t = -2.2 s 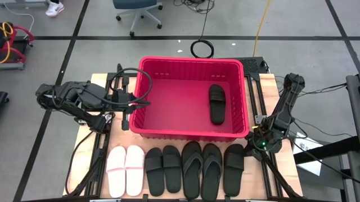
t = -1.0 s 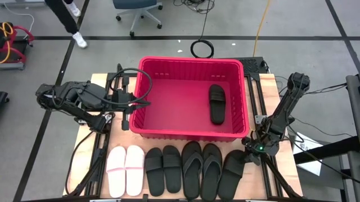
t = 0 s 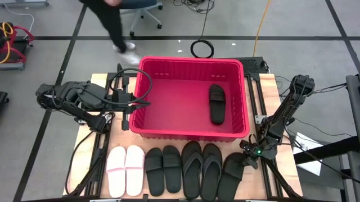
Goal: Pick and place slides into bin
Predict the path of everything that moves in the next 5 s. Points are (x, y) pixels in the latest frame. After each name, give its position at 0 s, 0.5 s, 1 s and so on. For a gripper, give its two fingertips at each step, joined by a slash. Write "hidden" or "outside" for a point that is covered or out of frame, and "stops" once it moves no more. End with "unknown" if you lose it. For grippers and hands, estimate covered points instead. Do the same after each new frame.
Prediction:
black slide sandal: (231, 177) (231, 179) (234, 185) (237, 187) (232, 161) (229, 119) (220, 98) (206, 97) (196, 97) (203, 99) (204, 98)
robot's right gripper: (238, 167)/(238, 166) (238, 168)/(238, 168) (241, 175)/(241, 175) (245, 178)/(245, 178) (246, 153)/(246, 153) (245, 114)/(245, 114) (239, 87)/(239, 87) (214, 82)/(214, 82) (203, 92)/(203, 92) (211, 94)/(211, 94) (207, 92)/(207, 92)

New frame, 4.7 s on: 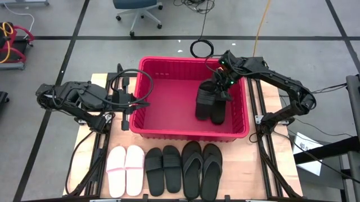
robot's left gripper: (151, 104)/(151, 105) (151, 104)/(151, 105) (151, 104)/(151, 105) (151, 104)/(151, 104) (151, 104)/(151, 105) (151, 104)/(151, 105) (151, 104)/(151, 104) (150, 104)/(150, 104) (153, 122)/(153, 123) (165, 147)/(165, 147) (167, 161)/(167, 161)
robot's right gripper: (210, 93)/(210, 93) (207, 89)/(207, 89) (204, 88)/(204, 88) (205, 88)/(205, 88) (205, 87)/(205, 87) (205, 89)/(204, 86) (205, 81)/(205, 79) (214, 89)/(214, 89) (225, 117)/(225, 117) (237, 140)/(237, 140) (240, 155)/(240, 155)

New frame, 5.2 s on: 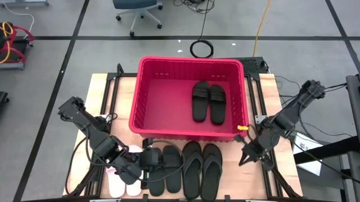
robot's right gripper: (240, 166)/(240, 166) (238, 174)/(238, 174) (235, 169)/(234, 168) (230, 167)/(228, 163) (227, 170)/(225, 166) (223, 168)/(221, 163) (222, 167)/(220, 163) (222, 168)/(221, 164) (222, 169)/(220, 165) (219, 177)/(217, 172) (218, 177)/(216, 172)

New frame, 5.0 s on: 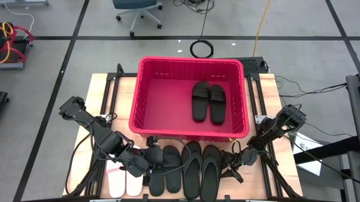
black flip-flop with grey strap: (210, 173) (211, 173) (213, 174) (215, 175) (213, 167) (212, 160) (212, 113) (218, 85) (218, 94) (218, 100) (217, 100)
robot's left gripper: (168, 163)/(168, 163) (168, 163)/(168, 163) (168, 163)/(168, 163) (167, 165)/(167, 166) (167, 166)/(167, 166) (167, 165)/(167, 166) (176, 157)/(176, 158) (180, 133)/(180, 133) (181, 128)/(181, 128) stops
robot's right gripper: (218, 177)/(216, 172) (217, 175)/(216, 174) (218, 176)/(218, 176) (222, 176)/(222, 176) (227, 182)/(227, 182) (221, 165)/(221, 165) (218, 121)/(218, 121) (220, 93)/(220, 93) (221, 98)/(221, 98) (221, 103)/(221, 103) (221, 103)/(221, 103)

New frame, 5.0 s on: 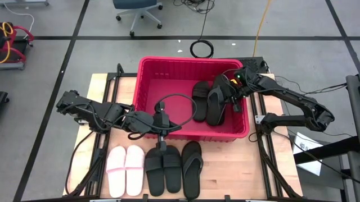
black flip-flop with grey strap: (217, 100) (218, 98) (217, 99) (217, 101) (216, 101) (216, 99) (217, 101) (217, 100) (216, 99) (213, 96) (209, 96)
robot's left gripper: (181, 128)/(181, 128) (181, 128)/(181, 128) (182, 124)/(182, 125) (182, 124)/(182, 125) (182, 124)/(182, 125) (182, 124)/(182, 125) (182, 124)/(182, 125) (185, 112)/(185, 115) (195, 100)/(197, 106) (198, 94)/(199, 99) (201, 89)/(202, 95)

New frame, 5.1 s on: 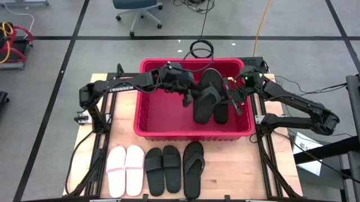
black flip-flop with grey strap: (208, 96) (207, 97) (206, 97) (205, 97) (205, 97) (203, 97) (199, 95) (191, 94) (185, 92) (174, 86) (168, 81)
robot's left gripper: (201, 89)/(202, 95) (202, 94)/(202, 99) (203, 98)/(203, 103) (203, 101)/(203, 101) (202, 102)/(202, 102) (202, 102)/(202, 102) (199, 100)/(199, 100) (196, 96)/(196, 96) (191, 95)/(191, 95) (178, 86)/(178, 86) (173, 83)/(173, 83)
robot's right gripper: (215, 103)/(215, 103) (214, 105)/(214, 105) (214, 104)/(214, 104) (214, 103)/(214, 103) (214, 104)/(213, 102) (215, 105)/(213, 101) (213, 100)/(211, 94) (212, 97)/(211, 91) (212, 94)/(211, 88) stops

